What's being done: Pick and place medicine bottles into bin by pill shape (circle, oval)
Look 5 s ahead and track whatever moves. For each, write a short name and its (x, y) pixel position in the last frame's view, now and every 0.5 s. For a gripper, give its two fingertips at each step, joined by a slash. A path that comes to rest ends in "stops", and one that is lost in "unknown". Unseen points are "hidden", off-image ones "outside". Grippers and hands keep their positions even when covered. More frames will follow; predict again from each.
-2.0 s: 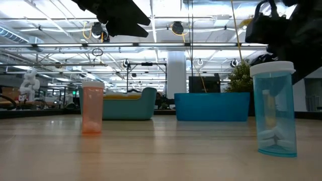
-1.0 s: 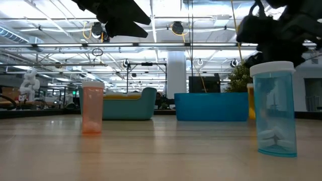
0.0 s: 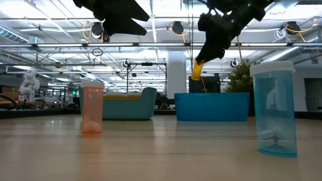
yellow medicine bottle: (197, 70) hidden hidden (193, 98) hidden hidden hidden hidden hidden hidden hidden
robot's left gripper: (147, 33)/(149, 21) (146, 32)/(148, 20) (146, 32)/(148, 19) (148, 29)/(150, 17) (149, 29)/(151, 17) (149, 29)/(150, 17) (148, 29)/(149, 17) (132, 30)/(126, 14) (83, 49)/(66, 33) (74, 85)/(55, 77) (85, 126)/(67, 134)
robot's right gripper: (196, 60)/(197, 63) (200, 84)/(201, 86) (201, 95)/(202, 96) (188, 93)/(190, 95) (185, 102)/(187, 104) (184, 96)/(187, 98) (195, 69)/(197, 74) (214, 41)/(211, 48) (224, 32)/(217, 40) (227, 29)/(219, 38) (226, 27)/(217, 36)

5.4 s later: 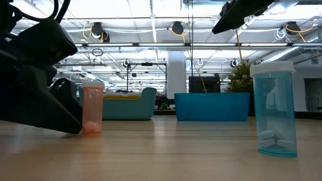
pink medicine bottle: (93, 108) (94, 107) (96, 105) (104, 93) (106, 90) (105, 94) (103, 99) stops
robot's left gripper: (95, 127)/(80, 134) (103, 131)/(93, 138) (101, 133)/(96, 137) (112, 114)/(107, 116) (109, 107)/(105, 109) (105, 113)/(102, 115) stops
robot's right gripper: (222, 22)/(214, 31) (222, 22)/(214, 31) (219, 19)/(211, 28) (177, 34)/(178, 45) (120, 54)/(127, 60) (107, 61)/(115, 68) (102, 70)/(111, 77) (99, 78)/(107, 83) (101, 80)/(107, 84) (102, 80)/(108, 85) (103, 82)/(107, 85)

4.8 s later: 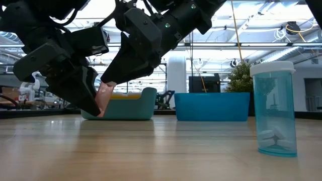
pink medicine bottle: (104, 98) (104, 98) (104, 98) (104, 97) (131, 79) (159, 62) (183, 66) (205, 86) (204, 98) hidden hidden
robot's left gripper: (103, 114)/(100, 116) (104, 114)/(101, 115) (103, 113)/(100, 115) (104, 112)/(101, 114) (97, 114)/(87, 117) (88, 114)/(77, 119) (105, 99)/(97, 98) (112, 92)/(104, 88) (114, 92)/(107, 89) stops
robot's right gripper: (103, 81)/(107, 85) (103, 82)/(107, 85) (103, 82)/(107, 85) (106, 84)/(108, 86) (117, 95)/(119, 96) (157, 60)/(156, 64) (188, 49)/(188, 52) (204, 81)/(204, 82) (205, 92)/(205, 93) (206, 101)/(207, 101) (207, 101)/(208, 101)

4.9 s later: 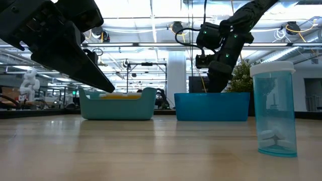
robot's left gripper: (115, 91)/(107, 87) (114, 91)/(107, 87) (118, 87)/(111, 80) (122, 77)/(113, 66) (117, 62)/(106, 48) (109, 61)/(88, 45) (154, 85)/(148, 82) (164, 94)/(165, 94) (155, 103)/(151, 108) (150, 105)/(143, 109) (151, 105)/(145, 109)
robot's right gripper: (207, 101)/(208, 101) (205, 89)/(207, 91) (213, 54)/(215, 58) (231, 19)/(226, 29) (246, 6)/(234, 21) outside/(238, 22) outside outside/(264, 19) outside/(229, 35) outside/(233, 30) (299, 24)/(247, 64)

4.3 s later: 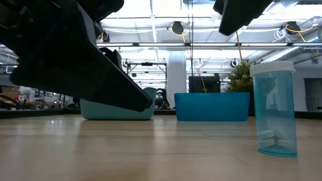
blue medicine bottle: (274, 109) (274, 109) (274, 109) (274, 109) (273, 109) (269, 103) (250, 71) (204, 21) (187, 48) (192, 79) hidden
robot's left gripper: (152, 105)/(148, 109) (151, 105)/(145, 109) (150, 105)/(145, 109) (150, 105)/(145, 109) (150, 105)/(144, 110) (150, 105)/(144, 110) (150, 104)/(147, 108) (123, 39)/(116, 28) (98, 59)/(89, 54) (100, 54)/(91, 46) (104, 52)/(97, 44)
robot's right gripper: outside/(228, 33) (291, 11)/(242, 53) (299, 50)/(250, 80) (299, 80)/(252, 98) (284, 80)/(252, 93) (278, 82)/(255, 91) (260, 39)/(241, 54) outside/(200, 12) (186, 39)/(185, 43) (189, 69)/(189, 71) (197, 88)/(197, 90)

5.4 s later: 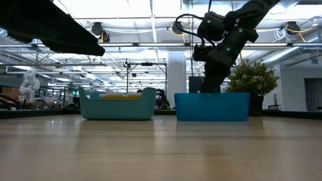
robot's left gripper: (105, 52)/(98, 45) (105, 52)/(98, 45) (105, 52)/(98, 45) (105, 52)/(98, 45) (106, 51)/(98, 42) (107, 49)/(100, 40) (112, 52)/(107, 45) (114, 47)/(109, 37) (116, 42)/(110, 32) stops
robot's right gripper: (200, 95)/(200, 96) (199, 95)/(200, 97) (195, 93)/(197, 95) (194, 77)/(195, 81) (215, 38)/(214, 47) (277, 0)/(261, 22) outside/(303, 25) outside outside outside outside

